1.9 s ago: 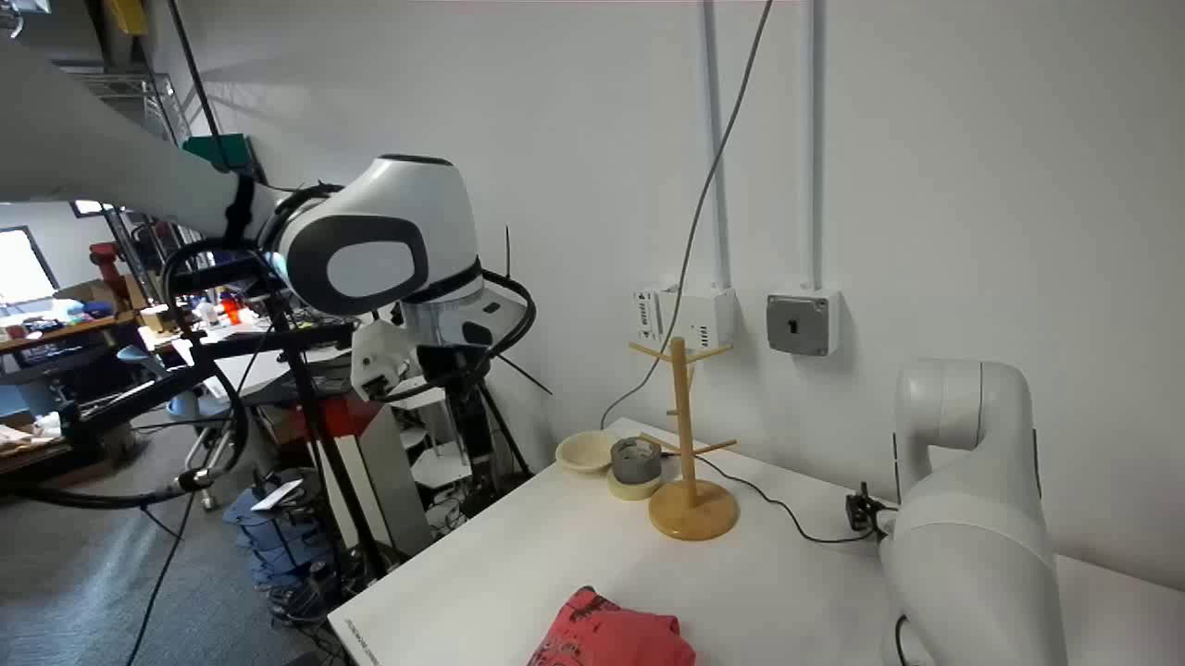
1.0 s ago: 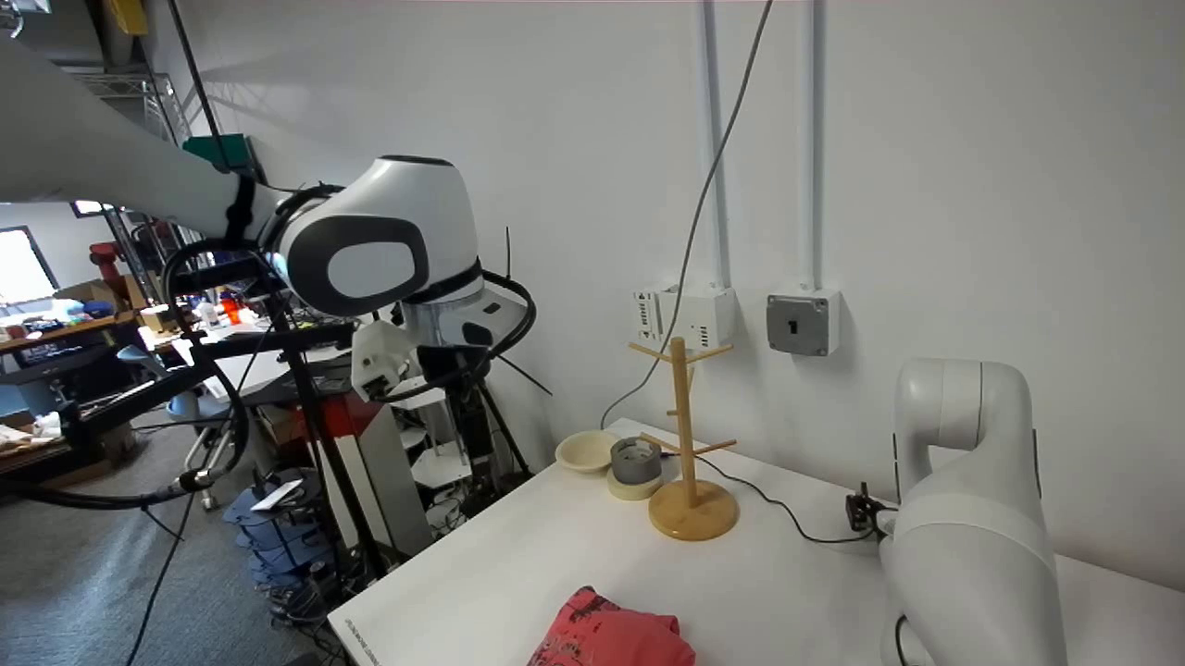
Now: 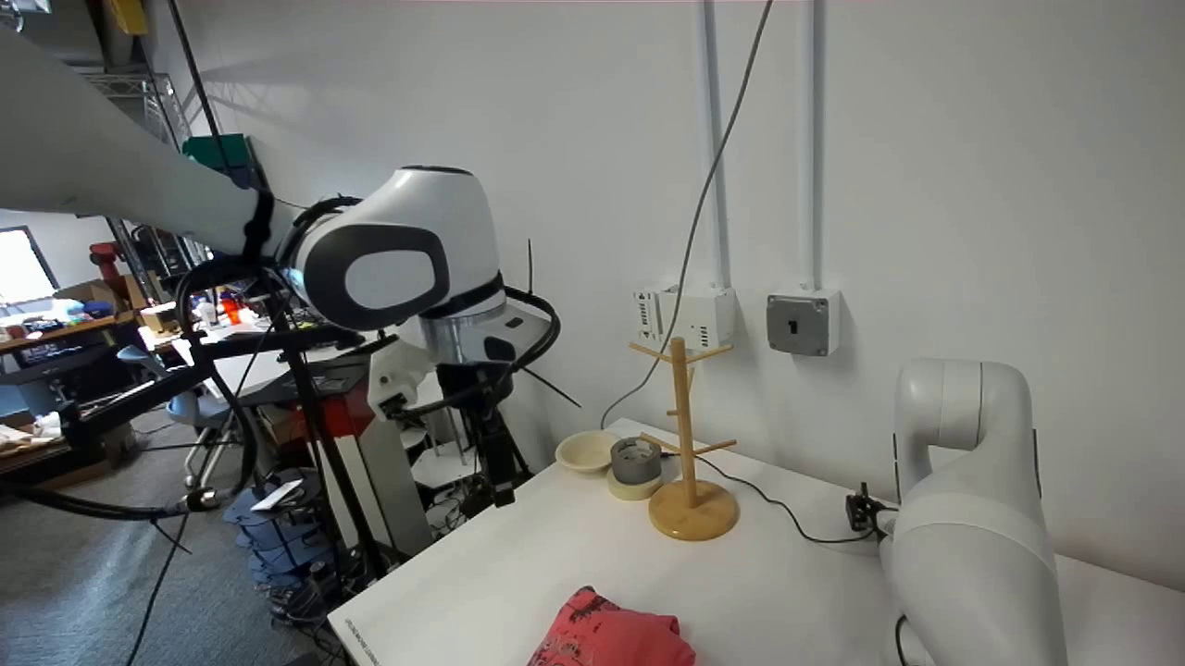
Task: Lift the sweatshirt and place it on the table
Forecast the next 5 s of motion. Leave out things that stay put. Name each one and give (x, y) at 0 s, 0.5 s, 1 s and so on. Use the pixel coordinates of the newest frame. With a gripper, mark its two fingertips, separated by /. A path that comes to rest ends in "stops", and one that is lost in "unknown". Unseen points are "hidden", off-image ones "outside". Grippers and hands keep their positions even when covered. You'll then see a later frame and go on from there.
gripper: (504, 502)/(489, 462) (521, 577)/(510, 523) (524, 594)/(514, 538) outside/(501, 614) outside outside/(520, 642) outside/(577, 604) outside/(570, 639) outside/(564, 650) outside outside

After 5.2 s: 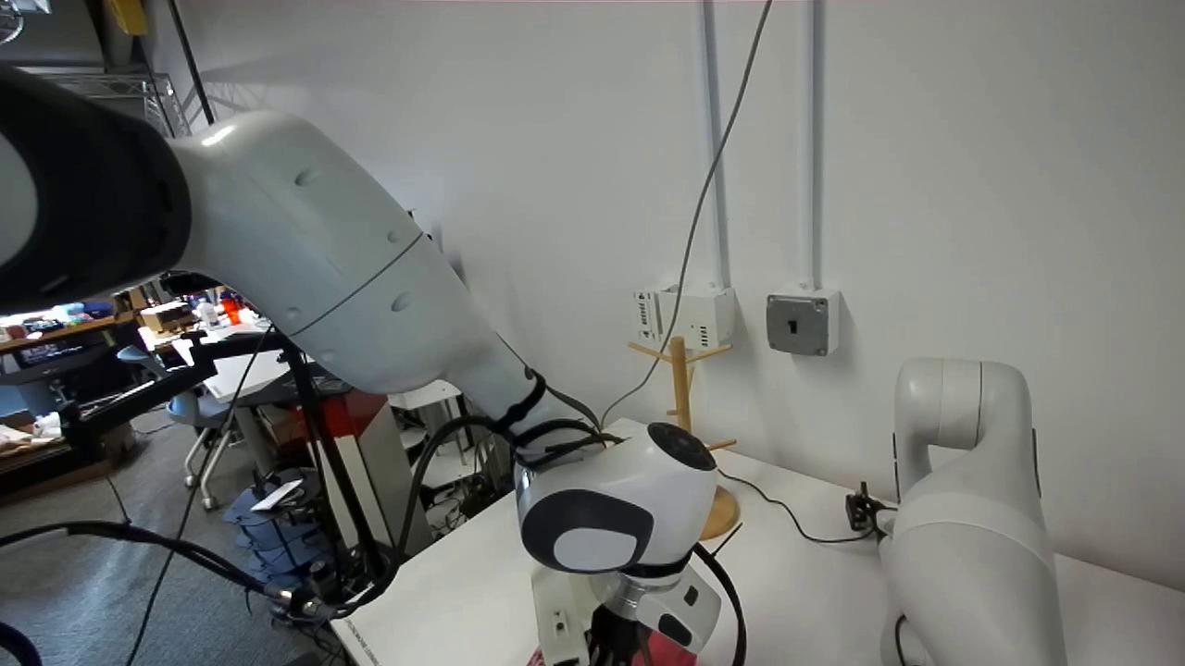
red sweatshirt: (609, 646) (609, 646) (609, 646) (609, 646) (609, 646) (610, 644) (611, 632) (590, 594) (527, 552) (506, 466) (478, 418)
gripper: outside outside outside outside outside outside (601, 575)/(601, 574) (554, 475)/(554, 474) (510, 395)/(509, 395) (428, 281)/(428, 281) (463, 184)/(462, 185)

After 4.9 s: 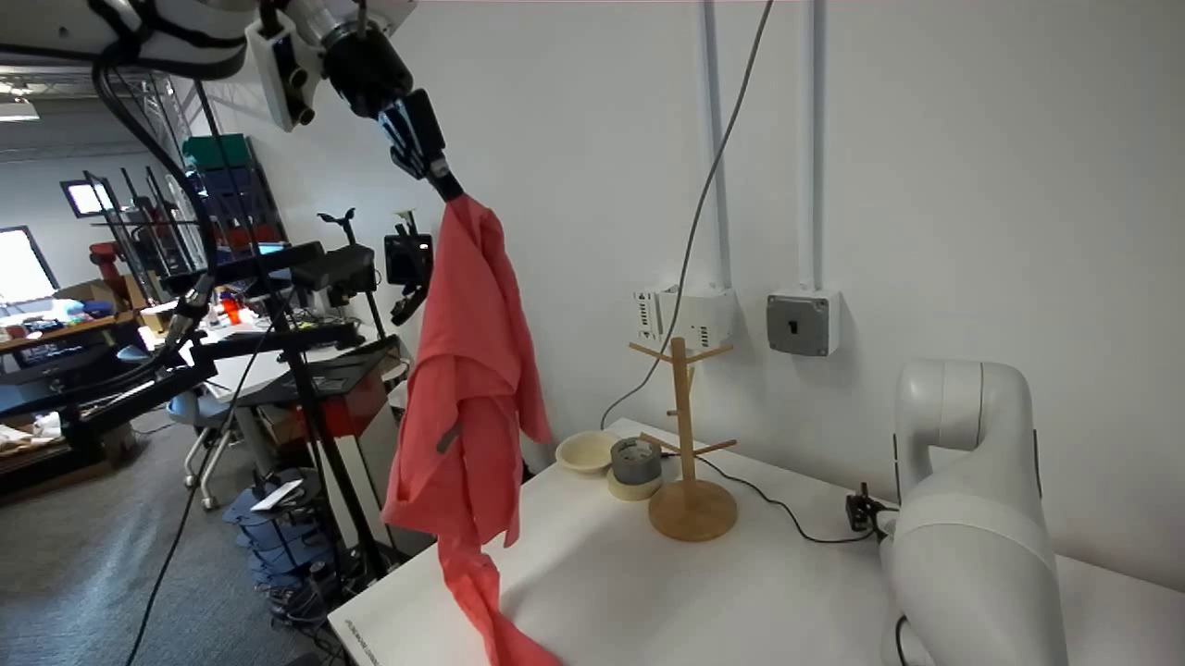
red sweatshirt: (468, 418) (540, 418) (483, 429) (549, 457) (558, 458) (560, 494) (564, 585) (569, 614) stops
gripper: (456, 196)/(455, 197) (465, 194)/(465, 194) (482, 224)/(481, 224) (519, 249)/(519, 250) (541, 262)/(540, 263) (530, 302)/(530, 302) (547, 479)/(547, 478) outside outside (531, 662)/(529, 613) (515, 580)/(505, 541)

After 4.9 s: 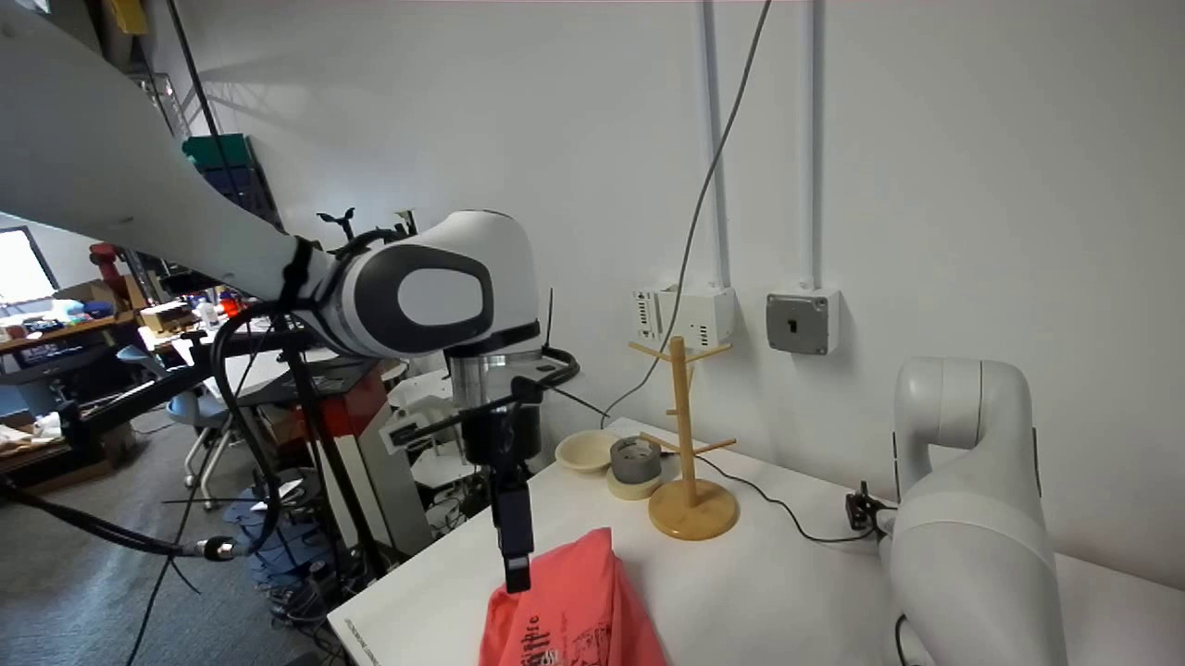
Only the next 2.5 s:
gripper: (518, 588)/(509, 548) (488, 527)/(472, 494) (471, 497)/(452, 466) stops

